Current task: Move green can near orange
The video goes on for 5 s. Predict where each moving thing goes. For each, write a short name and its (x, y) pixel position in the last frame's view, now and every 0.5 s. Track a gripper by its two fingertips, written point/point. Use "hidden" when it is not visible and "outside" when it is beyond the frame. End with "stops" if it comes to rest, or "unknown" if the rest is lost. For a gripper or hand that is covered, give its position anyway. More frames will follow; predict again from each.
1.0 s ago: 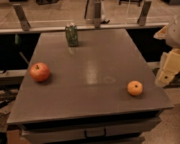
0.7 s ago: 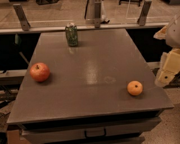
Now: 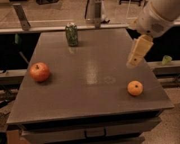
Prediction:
green can: (72, 35) (72, 35) (72, 35) (72, 35) (72, 35) (72, 35) (72, 35) (71, 35) (70, 34) (80, 30) (93, 33)
robot gripper: (130, 66)/(129, 27) (110, 54)/(113, 19) (110, 54)/(114, 19) (97, 49)/(105, 18) (84, 43)/(95, 16) (73, 40)/(85, 17) (66, 39)/(79, 19) (66, 37)/(73, 25) (64, 33)/(69, 26) (75, 30)/(78, 21) (88, 33)/(91, 25)

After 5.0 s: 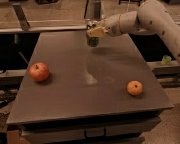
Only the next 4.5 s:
green can: (93, 33) (106, 45) (118, 54) (126, 57) (131, 60) (134, 63) (135, 67) (135, 69) stops
robot gripper: (88, 33)/(91, 25) (102, 44)/(106, 35) (113, 53)/(118, 44) (121, 57)/(127, 47) (127, 60)/(132, 50) (129, 64)/(135, 52) (130, 68)/(136, 56) (132, 74)/(138, 57) (136, 81)/(143, 51) (147, 71)/(152, 41)

